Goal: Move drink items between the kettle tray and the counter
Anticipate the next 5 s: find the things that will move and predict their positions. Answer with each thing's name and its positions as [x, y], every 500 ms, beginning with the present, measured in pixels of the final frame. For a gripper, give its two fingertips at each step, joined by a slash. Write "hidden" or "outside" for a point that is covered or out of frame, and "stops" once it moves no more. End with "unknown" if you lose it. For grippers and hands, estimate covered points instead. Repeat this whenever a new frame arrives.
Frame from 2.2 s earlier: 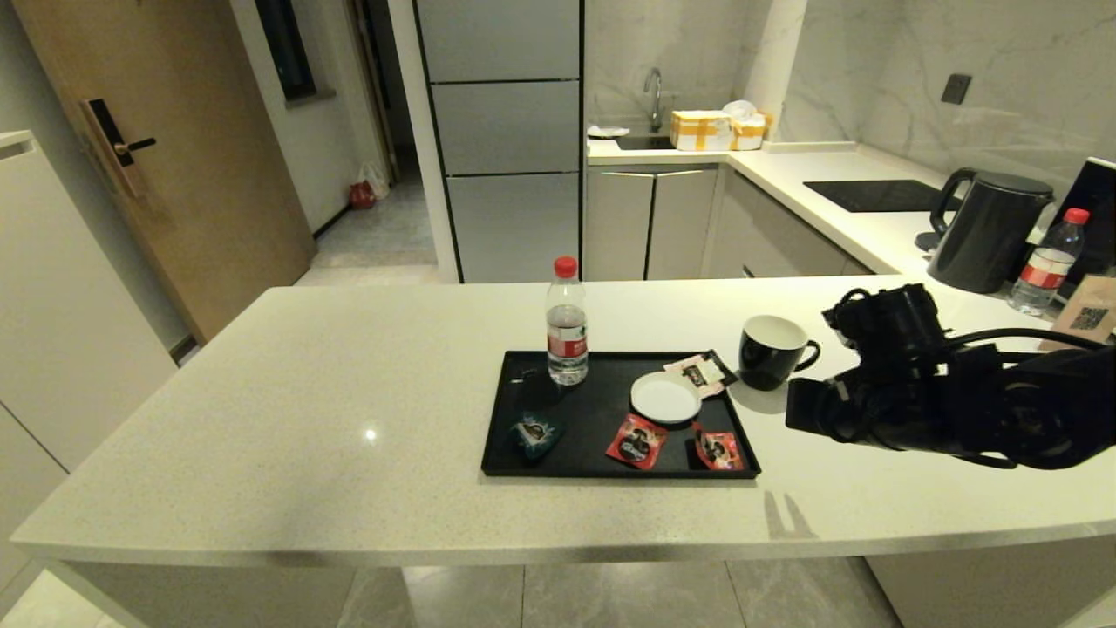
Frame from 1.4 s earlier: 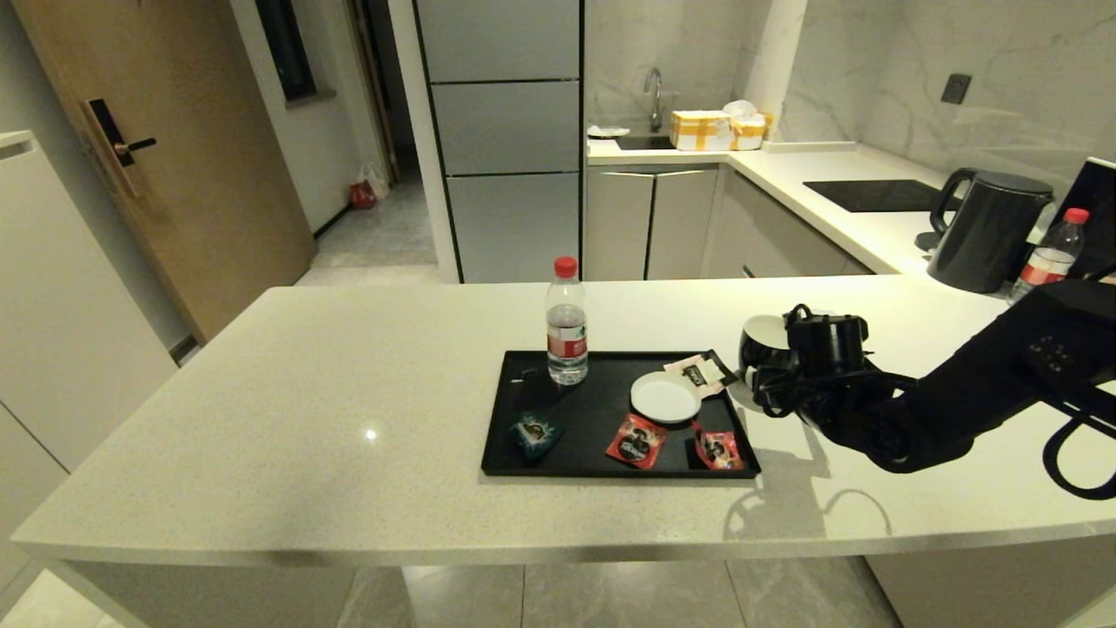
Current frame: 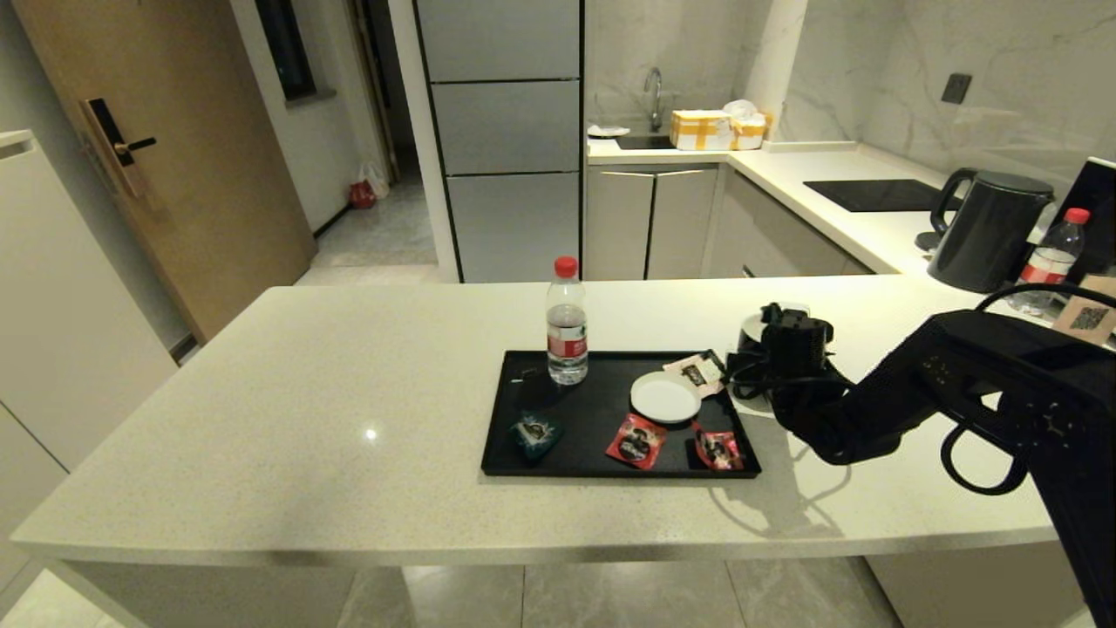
black mug with white interior: [772, 352] [772, 351] [777, 349] [764, 342] [714, 345] [690, 355] [679, 364] [671, 372] stops
robot's right gripper: [728, 351]/[793, 358] [731, 351]/[789, 357] [736, 350]/[793, 356] [735, 342]/[795, 347] [672, 352]/[731, 352] [652, 365]/[711, 363] [642, 375]/[700, 372] [636, 380]/[692, 376] stops

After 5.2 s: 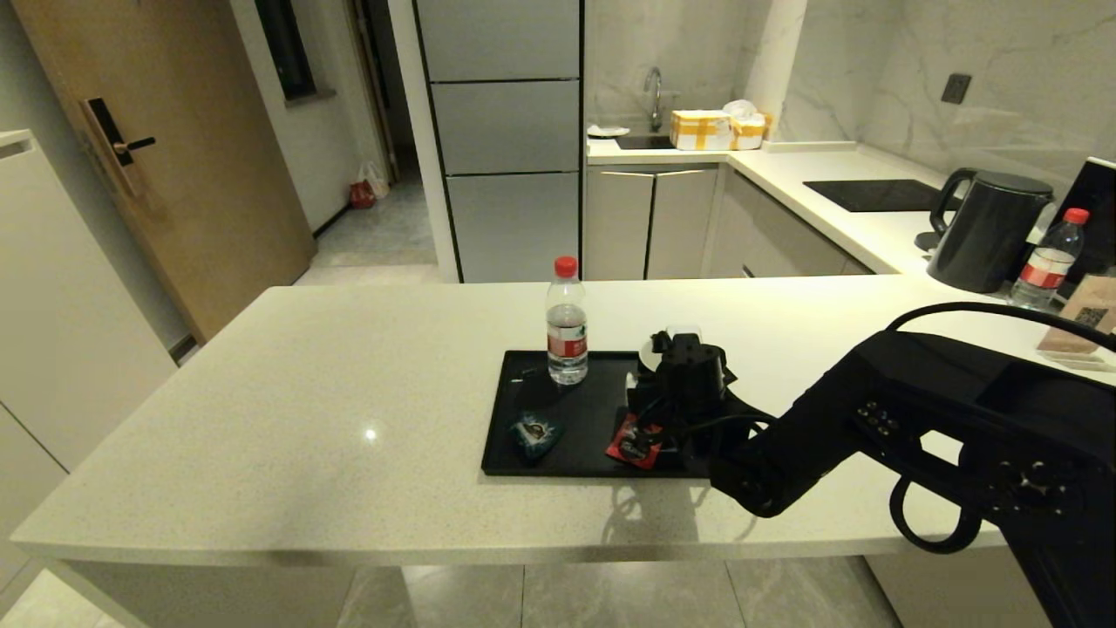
robot's right gripper: [628, 383]/[696, 378] [626, 384]/[694, 379] [627, 388]/[695, 383] [625, 384]/[693, 379] [626, 386]/[694, 380] [626, 384]/[694, 379] [627, 383]/[696, 378] [629, 390]/[699, 383] [628, 396]/[700, 387] [635, 393]/[708, 385] [642, 359]/[719, 354]

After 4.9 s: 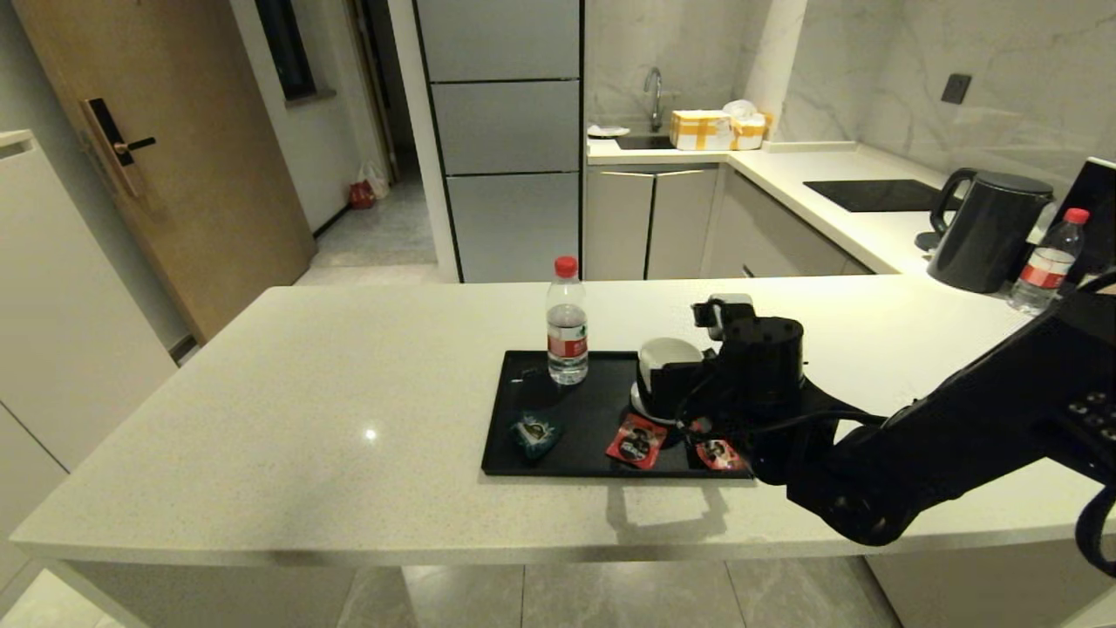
robot's right gripper: [641, 364]/[718, 358] [678, 307]/[732, 309] [887, 244]/[890, 244] outside outside outside outside outside outside outside outside

